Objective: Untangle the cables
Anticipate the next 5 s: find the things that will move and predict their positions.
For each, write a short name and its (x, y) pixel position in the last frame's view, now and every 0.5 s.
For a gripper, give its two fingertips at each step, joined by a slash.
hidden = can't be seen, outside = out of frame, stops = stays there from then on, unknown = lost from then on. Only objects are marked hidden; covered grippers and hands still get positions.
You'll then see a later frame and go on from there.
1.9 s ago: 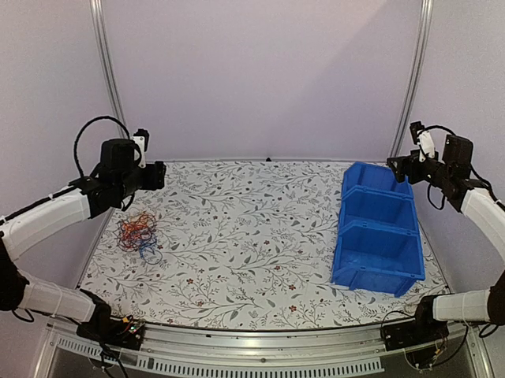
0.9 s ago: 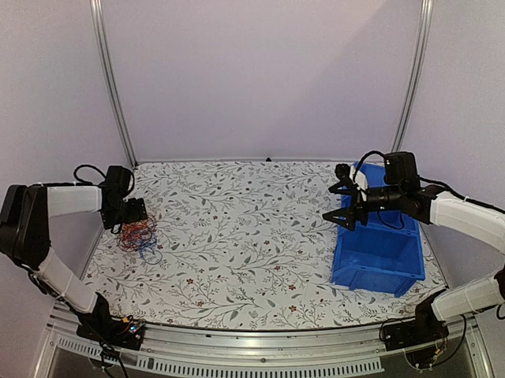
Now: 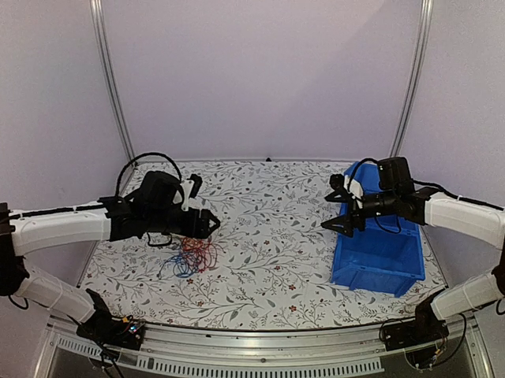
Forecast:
yellow cable: (185, 232) (185, 232) (185, 232) (185, 231) (193, 216) (201, 219) (205, 220) (204, 222) (217, 219) (213, 183) (214, 186)
yellow cable: (185, 234) (185, 234) (185, 234) (186, 233) (196, 221) (204, 226) (206, 230) (206, 232) (223, 239) (227, 246) (244, 246)
red cable: (200, 246) (200, 246) (200, 246) (200, 246) (209, 240) (214, 246) (216, 250) (215, 251) (224, 263) (235, 266) (246, 267)
blue cable: (182, 264) (182, 264) (182, 264) (182, 264) (187, 256) (191, 253) (192, 254) (192, 253) (199, 252) (214, 253) (229, 252)
blue cable: (184, 263) (184, 263) (184, 263) (184, 263) (191, 252) (196, 250) (197, 251) (198, 251) (206, 251) (222, 253) (234, 251)
robot's left gripper: (198, 221)/(219, 224) (151, 216)/(166, 212) (163, 210)/(173, 208) (174, 216)/(175, 216) (192, 166)/(192, 166) (197, 184)/(197, 185) (201, 190)/(202, 190) (197, 188)/(198, 190) (199, 201)/(208, 204) (224, 223)/(231, 225) (190, 195)/(202, 195)
robot's right gripper: (322, 225)/(326, 200) (320, 229)/(324, 203) (320, 229)/(324, 203) (320, 233)/(324, 208) (308, 187)/(311, 165) (240, 207)/(237, 183) (213, 206)/(213, 186) (207, 202)/(207, 202) (209, 188)/(209, 188) (205, 142)/(205, 142) (218, 162)/(218, 162)

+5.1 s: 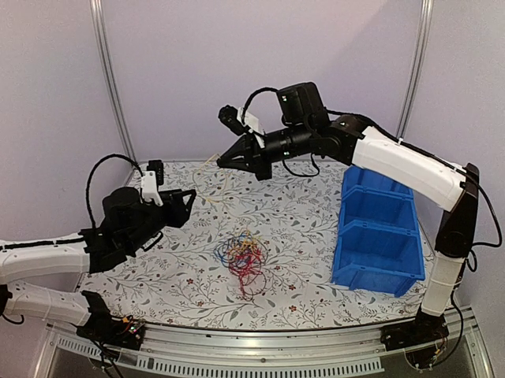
yellow cable: (215, 187) (217, 176) (217, 176) (243, 90) (299, 45) (295, 122) (331, 146) (368, 154) (377, 168) hidden hidden
yellow cable: (246, 246) (255, 245) (255, 245) (257, 241) (262, 239) stops
red cable: (248, 267) (252, 270) (252, 270) (257, 259) stops
robot's left gripper: (183, 193)/(196, 193) (200, 217)/(212, 227) (241, 213)/(253, 224) (270, 208)/(271, 209) (249, 209)/(252, 211) (234, 171)/(248, 177) (232, 149)/(249, 157) (221, 167)/(237, 174) (219, 161)/(235, 168) (218, 162)/(234, 169) (228, 180)/(244, 187)
robot's right gripper: (219, 163)/(219, 163) (220, 157)/(220, 157) (220, 156)/(220, 156) (240, 83)/(240, 83) outside (307, 92)/(307, 92) (344, 114)/(344, 114) (383, 114)/(383, 114) (388, 152)/(388, 152) (379, 163)/(390, 159) (319, 198)/(323, 189)

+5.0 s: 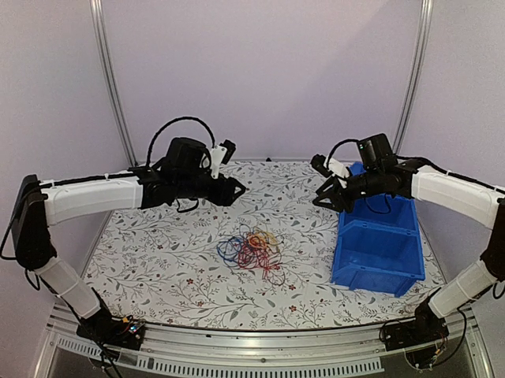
yellow cable: (262, 239) (262, 239) (263, 236) (262, 228) (266, 185) (276, 170) (268, 196) (262, 202) (268, 187) (303, 141) (342, 130)
robot's left gripper: (229, 184)/(245, 191) (225, 234)/(241, 238) (227, 234)/(244, 238) (245, 209)/(261, 210) (245, 216)/(250, 215) (226, 203)/(239, 204) (230, 175)/(245, 182) (264, 179)/(277, 187) (276, 192)/(280, 194) (280, 218)/(282, 219) (274, 220)/(285, 227)
robot's right gripper: (315, 202)/(318, 193) (269, 227)/(272, 216) (263, 222)/(263, 221) (261, 195)/(261, 195) (276, 134)/(276, 134) (287, 130)/(287, 130) (276, 157)/(276, 157) (269, 164)/(269, 164) (272, 159)/(272, 159) (329, 68)/(329, 68) (375, 66)/(375, 66)

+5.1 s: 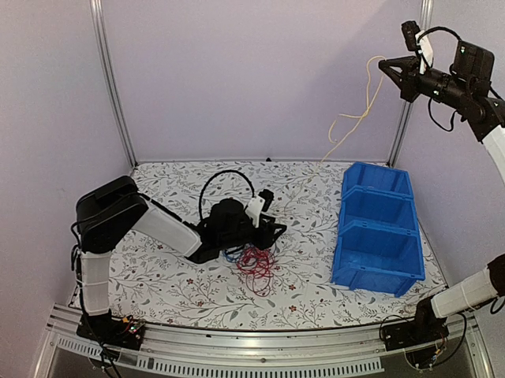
yellow cable: (347, 128) (383, 131) (374, 161) (365, 185) (362, 188) (362, 188) (362, 188) (368, 186) (369, 187) hidden hidden
robot's left gripper: (274, 220)/(285, 227) (271, 225)/(282, 233) (271, 222)/(282, 231) (270, 219)/(281, 228) (264, 216)/(276, 224) (263, 217)/(275, 225) (264, 218)/(275, 226) (263, 219)/(275, 227) (248, 213)/(262, 220) (221, 232)/(237, 237) (203, 250)/(218, 251)
robot's right gripper: (381, 64)/(381, 64) (413, 59)/(414, 59) (407, 120)/(407, 120) (389, 157)/(398, 154) (361, 188)/(365, 185) (353, 202)/(359, 198) (348, 205)/(349, 204) (361, 161)/(361, 161) (359, 174)/(368, 169) (292, 223)/(294, 214) (260, 242)/(261, 234)

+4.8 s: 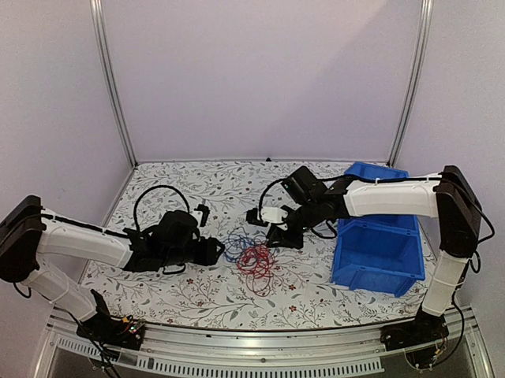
red cable: (256, 266) (256, 266) (256, 266) (255, 267) (254, 268) (252, 258) (254, 250) (255, 244) (251, 245) (247, 252) (248, 254)
blue cable: (240, 246) (238, 246) (238, 248) (237, 249) (236, 248) (239, 245) (245, 240) (248, 238) (244, 238) (235, 238) (236, 238)
robot's left gripper: (208, 245)/(224, 248) (203, 249)/(218, 250) (202, 249)/(217, 250) (201, 251)/(216, 252) (202, 251)/(217, 252) (204, 251)/(218, 252) (222, 225)/(237, 229) (251, 214)/(252, 214) (217, 226)/(217, 226) (208, 228)/(209, 229) (211, 230)/(212, 230)
robot's right gripper: (268, 245)/(269, 237) (257, 247)/(257, 241) (256, 252)/(257, 245) (258, 260)/(259, 254) (252, 260)/(254, 250) (250, 253)/(251, 252) (249, 225)/(250, 225) (259, 219)/(259, 218) (275, 207)/(276, 203) (272, 225)/(274, 218) (243, 228)/(244, 220)

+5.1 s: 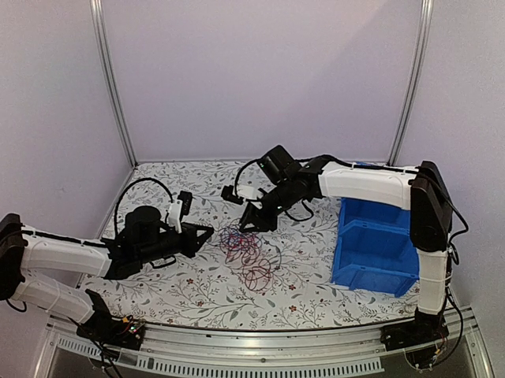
red cable: (248, 254) (248, 255) (248, 255) (262, 250) (279, 248) (279, 256) (279, 254) (276, 255) (270, 257) (263, 261) (264, 261)
blue cable: (236, 239) (236, 239) (236, 239) (251, 239) (270, 242) (271, 253) (271, 253) (265, 244) (247, 219) (178, 145) (77, 114)
blue cable: (246, 245) (246, 245) (246, 245) (259, 245) (276, 248) (277, 257) (277, 257) (275, 256) (268, 253) (250, 247) (251, 248)
robot's left gripper: (212, 230)/(212, 230) (215, 232)/(215, 232) (217, 234)/(217, 234) (218, 237)/(219, 237) (208, 237)/(218, 239) (238, 214)/(249, 217) (254, 226)/(266, 225) (258, 242)/(261, 241) (212, 147)/(213, 147) (119, 16)/(120, 16) (125, 41)/(126, 40)
robot's right gripper: (241, 231)/(242, 223) (237, 233)/(238, 228) (236, 233)/(236, 233) (258, 194)/(258, 194) (286, 201)/(286, 201) (284, 209)/(284, 209) (284, 210)/(284, 209) (284, 210)/(284, 210) (281, 228)/(281, 228) (281, 241)/(281, 241) (282, 245)/(285, 235)

